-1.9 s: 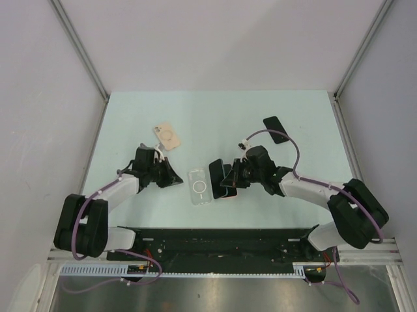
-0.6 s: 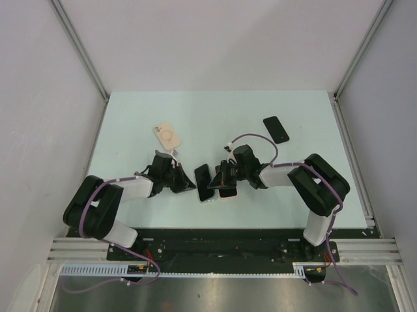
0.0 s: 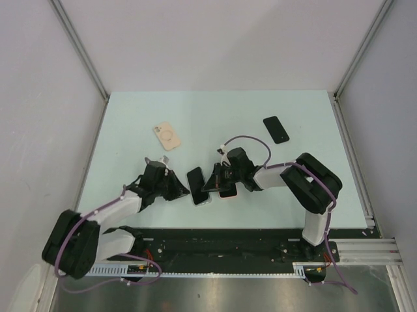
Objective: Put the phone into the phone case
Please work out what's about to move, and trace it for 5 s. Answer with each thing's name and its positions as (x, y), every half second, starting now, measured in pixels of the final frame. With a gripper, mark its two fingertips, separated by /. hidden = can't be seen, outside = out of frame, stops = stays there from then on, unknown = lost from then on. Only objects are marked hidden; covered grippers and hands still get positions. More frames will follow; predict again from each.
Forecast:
robot's left gripper: (187, 193)/(189, 192) (180, 190)/(188, 185) (183, 190)/(191, 186) (185, 187)/(193, 183) (186, 187)/(193, 184) (190, 185)/(195, 182) (192, 184)/(193, 183) (192, 184)/(193, 184) (193, 188)/(194, 188) stops
robot's right gripper: (203, 190)/(203, 190) (203, 191)/(206, 191) (206, 187)/(211, 188) (209, 188)/(211, 188) (205, 189)/(212, 190) (208, 186)/(216, 187) (202, 187)/(211, 188) (199, 183)/(206, 187) (195, 180)/(200, 183) (200, 184)/(204, 186) (203, 186)/(206, 187)

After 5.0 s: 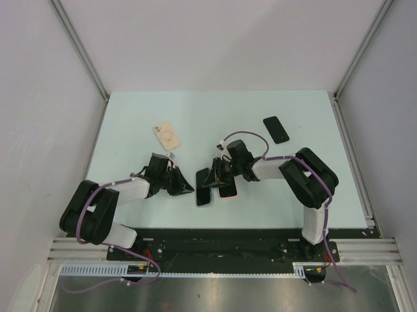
black phone: (204, 187) (205, 188) (203, 187) (203, 186) (203, 177) (204, 171) (205, 173) (203, 171) (202, 169) (207, 181) (210, 185)
clear phone case: (204, 187) (205, 188) (203, 187) (203, 186) (203, 177) (204, 171) (205, 173) (203, 171) (202, 169) (207, 181) (210, 185)
robot's left gripper: (192, 190)/(193, 190) (191, 191)/(193, 191) (192, 192)/(193, 191) (193, 192)/(194, 191) (190, 186)/(200, 181) (199, 176)/(204, 175) (203, 177)/(204, 177) (201, 171)/(201, 171) (201, 173)/(201, 173) (204, 186)/(204, 186) (207, 189)/(207, 190)
robot's right gripper: (203, 186)/(206, 187) (202, 186)/(208, 189) (202, 184)/(206, 186) (205, 184)/(205, 185) (207, 175)/(208, 176) (205, 169)/(205, 169) (209, 175)/(209, 177) (208, 184)/(209, 186) (208, 184)/(208, 186) (212, 173)/(214, 174) (214, 167)/(214, 167)

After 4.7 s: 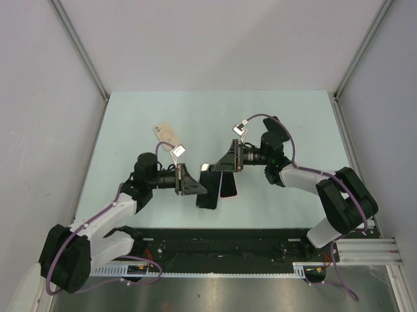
black phone: (209, 187) (210, 184) (211, 182) (212, 180) (213, 180) (212, 180) (209, 179) (205, 178) (203, 180) stops
clear phone case: (209, 187) (210, 184) (211, 182) (212, 180) (213, 180) (212, 180) (209, 179) (205, 178) (203, 180) stops
robot's left gripper: (207, 190)/(207, 190) (208, 189)/(208, 189) (209, 188)/(209, 188) (210, 184)/(210, 184) (210, 183)/(210, 183) (211, 184)/(212, 184) (206, 180)/(206, 179) (203, 180)/(204, 180) (194, 183)/(205, 178) (181, 172)/(199, 169) (175, 171)/(193, 169)
robot's right gripper: (212, 168)/(214, 168) (216, 165)/(216, 165) (216, 165)/(217, 166) (214, 169)/(214, 169) (213, 167)/(215, 169) (217, 170)/(217, 170) (224, 170)/(228, 172) (231, 173)/(238, 174) (238, 169)/(247, 171) (248, 138)/(267, 140) (271, 133)/(291, 132)

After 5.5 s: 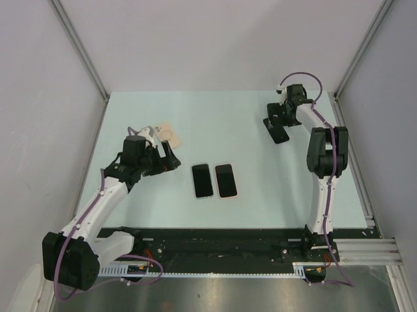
beige phone case: (167, 136) (167, 136) (167, 136) (168, 136) (172, 138) (187, 143) (201, 149) (208, 148) (222, 143) (237, 154) (245, 166)
robot's left gripper: (160, 168)/(179, 162) (144, 155)/(164, 144) (155, 146)/(173, 137) (160, 145)/(177, 138) (164, 148)/(178, 142) (185, 162)/(198, 156) (199, 160)/(209, 155) (201, 155)/(210, 151) (195, 157)/(208, 153) (163, 151)/(179, 145) (158, 160)/(174, 153)
robot's right gripper: (270, 128)/(288, 126) (271, 130)/(286, 128) (273, 137)/(285, 138) (271, 143)/(283, 145) (269, 143)/(285, 147) (239, 130)/(253, 136) (212, 128)/(219, 135) (207, 139)/(209, 141) (220, 139)/(220, 139) (254, 164)/(255, 164) (243, 170)/(250, 170)

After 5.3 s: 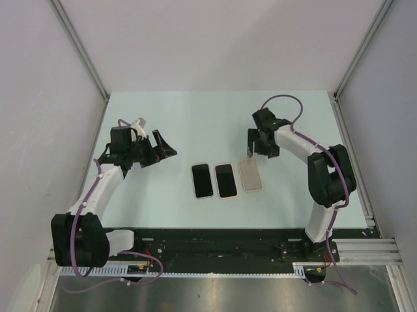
black phone: (276, 131) (276, 131) (276, 131) (276, 131) (274, 132) (253, 135) (247, 136) (247, 136) (246, 136) (227, 138) (222, 138)
robot's left gripper: (160, 159)/(175, 152) (161, 160)/(176, 153) (162, 159)/(177, 152) (162, 159)/(177, 153) (166, 160)/(180, 155) (184, 161)/(197, 156) (185, 159)/(199, 153) (184, 160)/(198, 154) (183, 159)/(197, 153) (187, 161)/(200, 155) (184, 157)/(197, 151)
robot's right gripper: (252, 156)/(268, 157) (265, 125)/(284, 127) (271, 127)/(289, 129) (268, 126)/(285, 129) (269, 126)/(282, 128) (253, 130)/(260, 132) (241, 130)/(257, 130) (240, 131)/(256, 131) (240, 131)/(254, 131) (230, 131)/(240, 132) (219, 136)/(235, 135)

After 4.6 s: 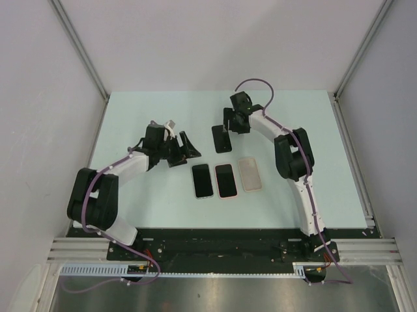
black phone: (222, 138) (222, 138) (222, 138) (220, 139) (207, 143) (201, 144) (200, 145) (199, 145) (187, 152) (178, 158) (175, 161)
robot's left gripper: (187, 161)/(200, 155) (182, 156)/(196, 150) (181, 158)/(195, 151) (180, 159)/(194, 152) (179, 164)/(192, 156) (176, 163)/(189, 154) (162, 162)/(174, 152) (162, 171)/(174, 161) (160, 183)/(172, 172) (162, 184)/(172, 173) (166, 177)/(173, 169)
robot's right gripper: (225, 133)/(238, 133) (216, 135)/(233, 133) (214, 138)/(230, 135) (215, 138)/(228, 135) (204, 139)/(214, 138) (193, 140)/(208, 139) (192, 145)/(207, 140) (192, 146)/(206, 140) (180, 153)/(193, 148) (169, 159)/(182, 154) (166, 161)/(179, 159)

